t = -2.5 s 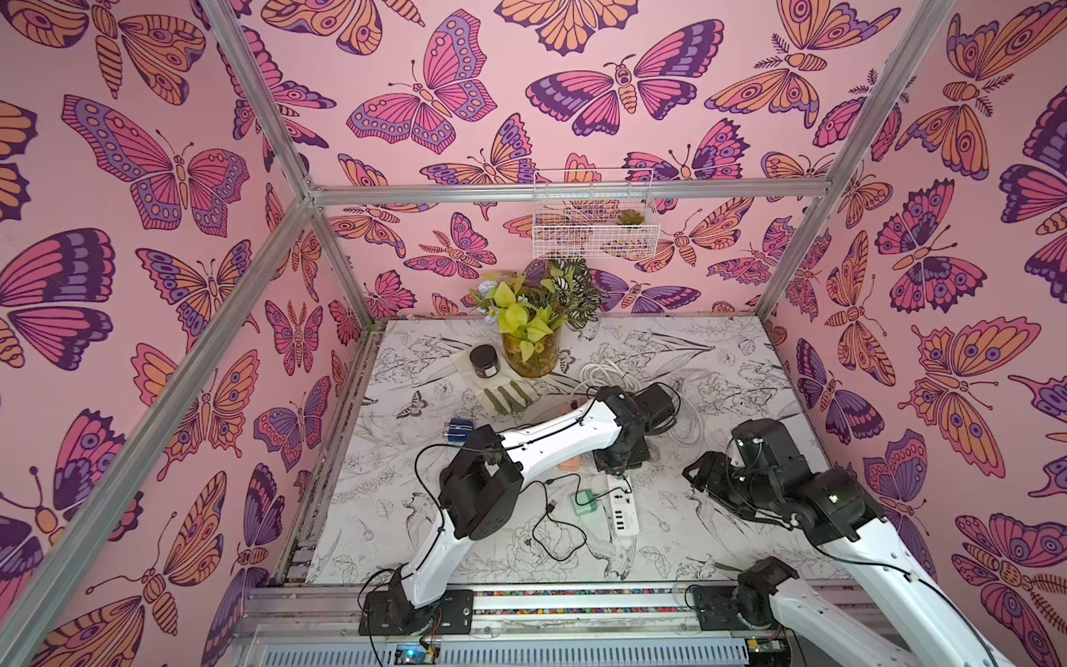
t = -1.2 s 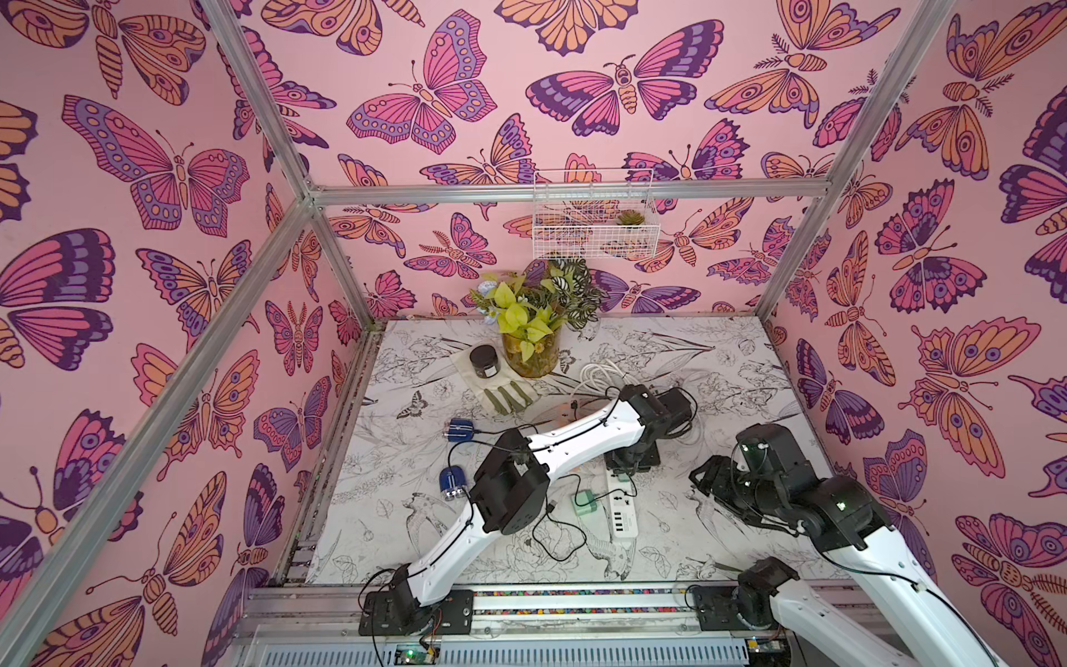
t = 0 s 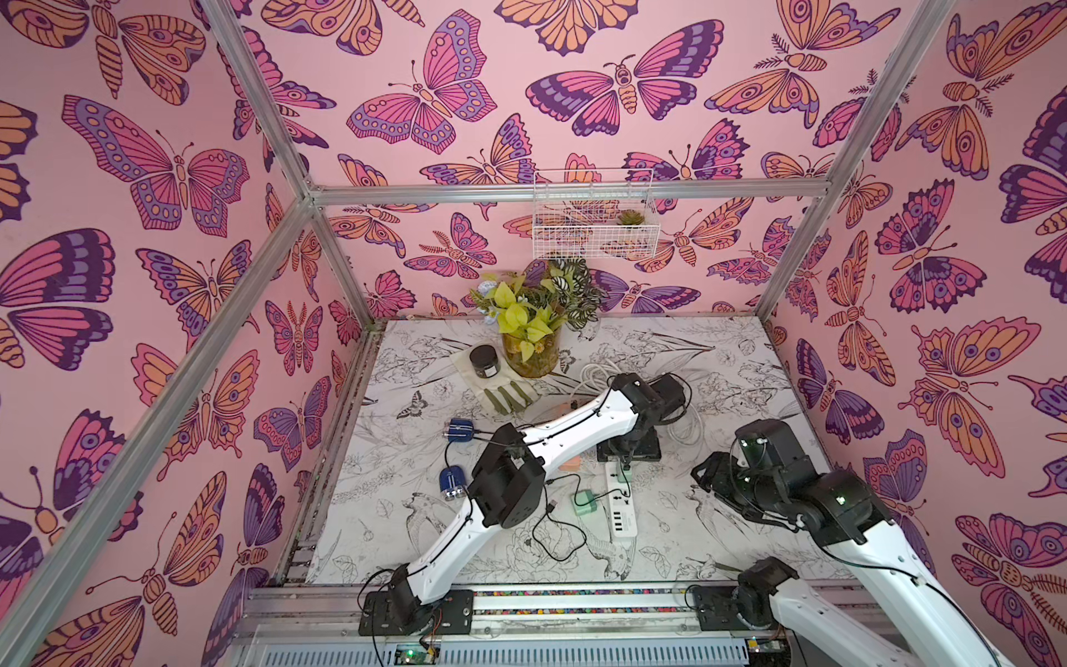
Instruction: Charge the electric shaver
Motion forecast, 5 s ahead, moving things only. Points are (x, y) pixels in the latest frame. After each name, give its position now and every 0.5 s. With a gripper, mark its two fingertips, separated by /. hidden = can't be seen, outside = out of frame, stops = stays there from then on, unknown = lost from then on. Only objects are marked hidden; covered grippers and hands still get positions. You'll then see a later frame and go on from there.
robot's left gripper: (610, 460)/(645, 459) (538, 428)/(565, 415) (477, 473)/(496, 452) (476, 478)/(492, 458) (483, 474)/(496, 456) (488, 469)/(499, 452) (516, 441)/(522, 420) (553, 428)/(557, 418) (558, 428)/(563, 420) (562, 420)/(563, 418) (562, 420)/(563, 419)
robot's right gripper: (693, 472)/(715, 486) (644, 453)/(662, 455) (568, 478)/(587, 476) (570, 481)/(583, 482) (567, 481)/(574, 482) (571, 478)/(571, 478) (589, 446)/(589, 446) stops

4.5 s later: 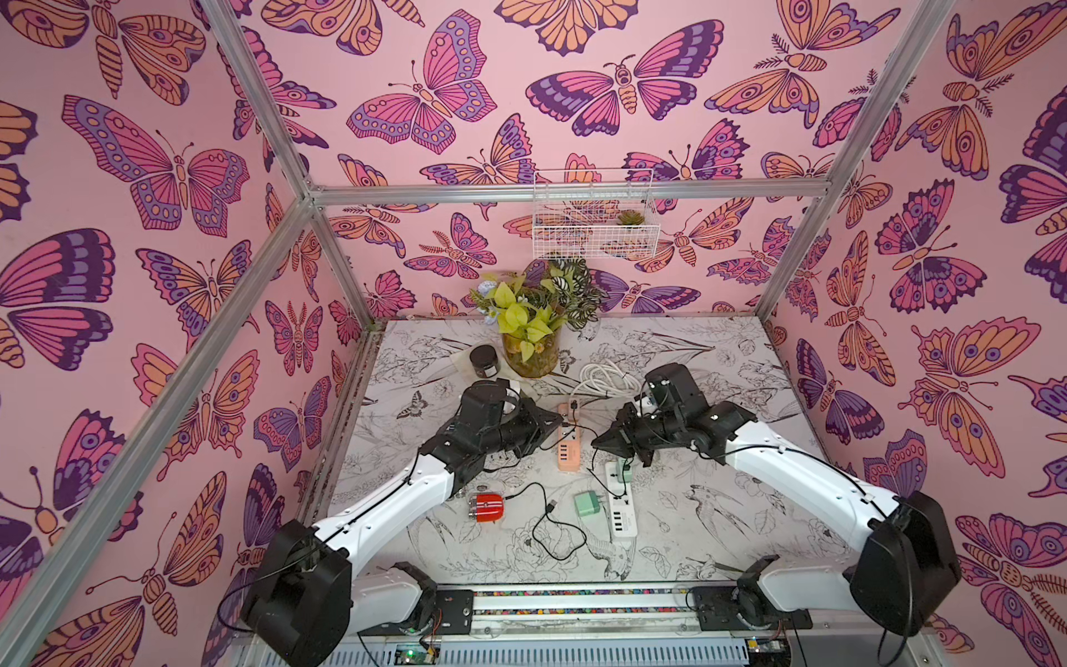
black cable with green adapter: (607, 474) (606, 474) (603, 466) (597, 455) stops
robot's left gripper: (562, 420)/(563, 418) (562, 420)/(563, 419) (560, 406)/(561, 404) (575, 409)/(576, 407) (576, 401)/(577, 399) stops
robot's right gripper: (593, 443)/(593, 444) (591, 440)/(591, 440) (600, 416)/(608, 433) (586, 381)/(587, 398) (582, 397)/(582, 409) (573, 405)/(574, 410) (574, 405)/(574, 410) (574, 406)/(574, 407) (576, 402)/(576, 402) (573, 405)/(573, 405) (569, 410)/(569, 410)

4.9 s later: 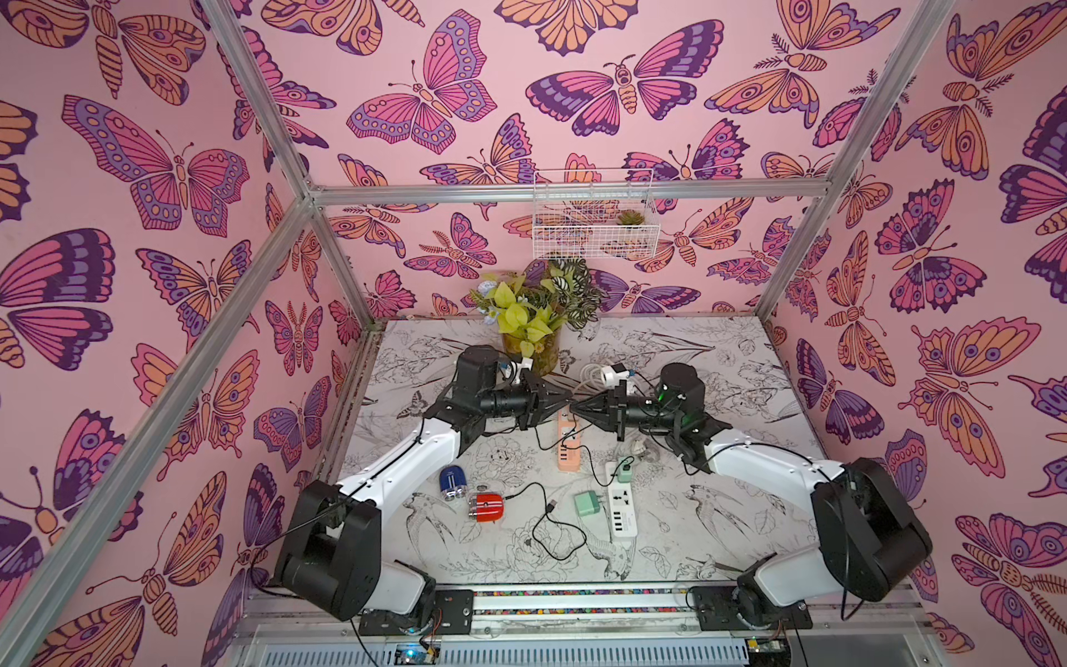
robot's left gripper: (571, 399)/(573, 394) (571, 395)/(571, 395) (572, 394)/(572, 393) (572, 395)/(572, 394) (572, 396)/(572, 395) (572, 396)/(572, 395) (491, 437)/(500, 413) (479, 477)/(482, 443) (465, 479)/(466, 442) (443, 485)/(445, 443) (438, 491)/(438, 453)

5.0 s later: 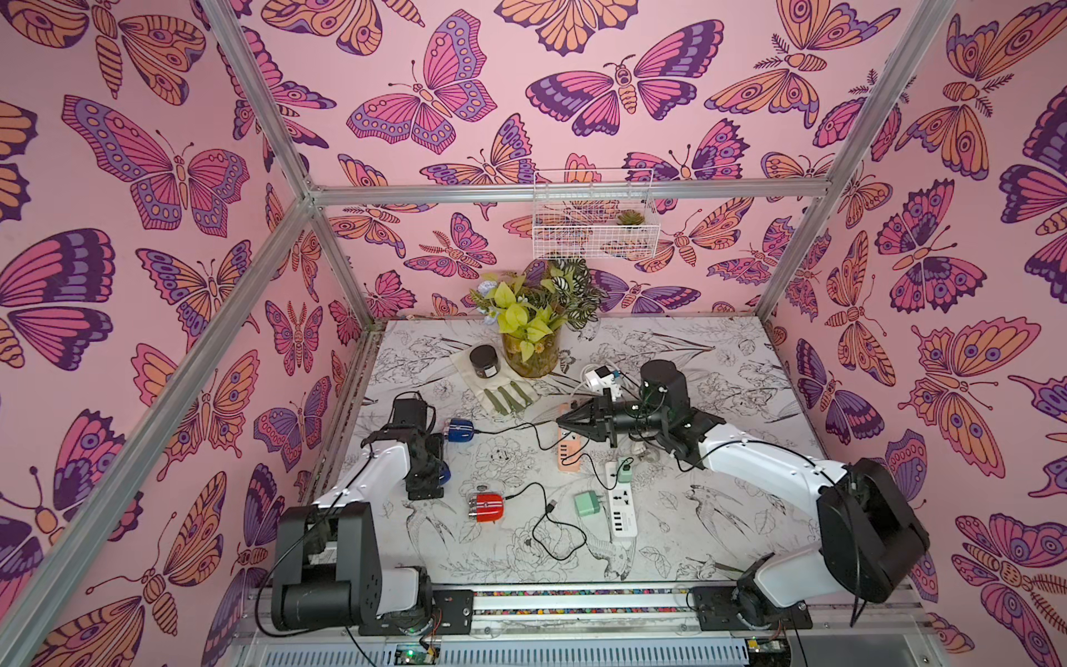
blue electric shaver: (437, 475) (435, 475) (438, 473) (442, 471) (457, 462) (479, 443) (491, 437) (496, 435) stops
black cable with green adapter: (590, 460) (590, 460) (590, 460) (590, 461) (586, 465) (578, 469) (572, 467) stops
robot's left gripper: (438, 491)/(438, 454) (432, 496)/(432, 466) (435, 493)/(434, 469) (437, 489)/(436, 466) (451, 477)/(452, 453) (477, 458)/(479, 432) (489, 449)/(492, 422) (494, 450)/(499, 423) stops
robot's right gripper: (559, 422)/(559, 423) (559, 422)/(559, 423) (559, 423)/(560, 425) (560, 426)/(560, 428) (557, 432)/(558, 433) (533, 447)/(534, 447) (522, 441)/(523, 442) stops

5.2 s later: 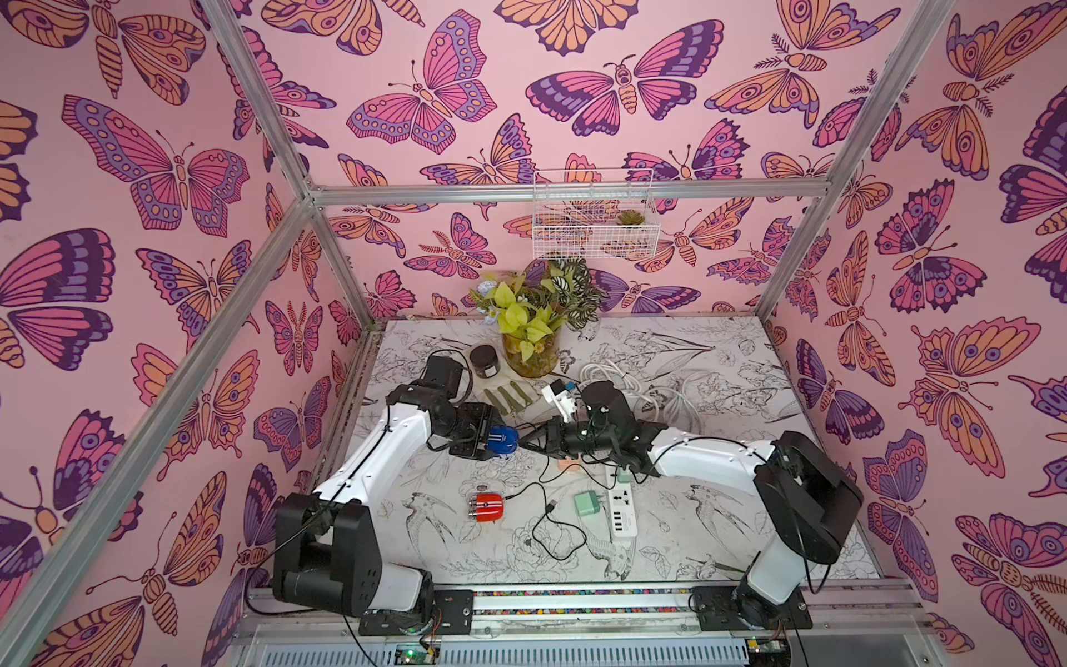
blue electric shaver: (502, 440) (502, 440) (501, 441) (500, 442) (499, 442) (500, 441) (508, 446) (495, 446) (475, 450) (470, 464) (471, 464)
robot's left gripper: (499, 454)/(505, 428) (499, 455)/(505, 428) (499, 455)/(505, 428) (498, 456)/(505, 430) (497, 456)/(504, 429) (496, 455)/(503, 428) (507, 462)/(513, 434) (490, 457)/(493, 430) (469, 467)/(471, 443) (465, 481)/(466, 458) (471, 482)/(471, 449)
robot's right gripper: (519, 443)/(520, 443) (519, 444)/(520, 444) (519, 444)/(520, 444) (518, 446)/(519, 446) (514, 446)/(515, 446) (514, 445)/(514, 446) (534, 420)/(543, 426) (585, 414)/(597, 419) (608, 428)/(621, 434) (612, 430)/(626, 436) (622, 443)/(636, 448)

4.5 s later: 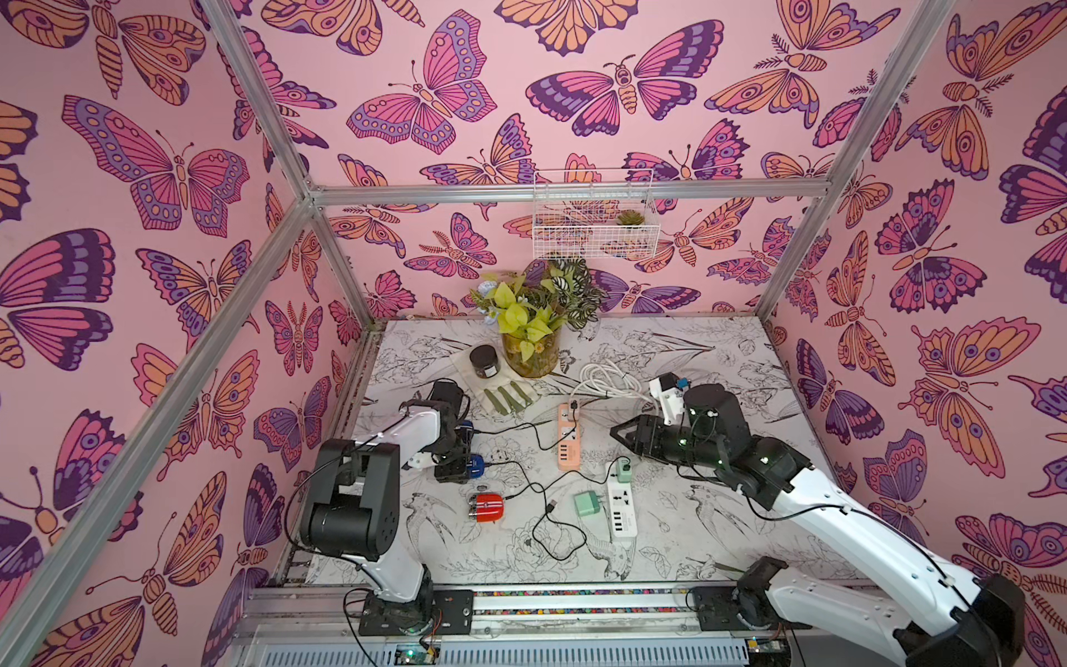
black charging cable: (552, 524) (552, 524) (552, 524) (552, 524) (552, 524) (552, 524) (552, 520) (539, 469) (541, 459) (543, 452) (545, 444)
robot's left gripper: (465, 481)/(466, 458) (471, 482)/(472, 448) (461, 474)/(471, 435) (452, 520)/(466, 490) (452, 530)/(467, 501) (450, 537)/(466, 509) (458, 533)/(472, 507) (495, 447)/(507, 423) (532, 416)/(542, 404) (541, 405)/(546, 399) (548, 399)/(548, 399)
robot's right gripper: (612, 431)/(626, 436) (623, 444)/(637, 450) (563, 494)/(579, 490) (537, 521)/(554, 520) (534, 520)/(550, 523) (531, 541)/(547, 543) (538, 533)/(539, 533) (530, 446)/(531, 446) (534, 431)/(535, 431) (539, 425)/(540, 425) (540, 422)/(541, 422)

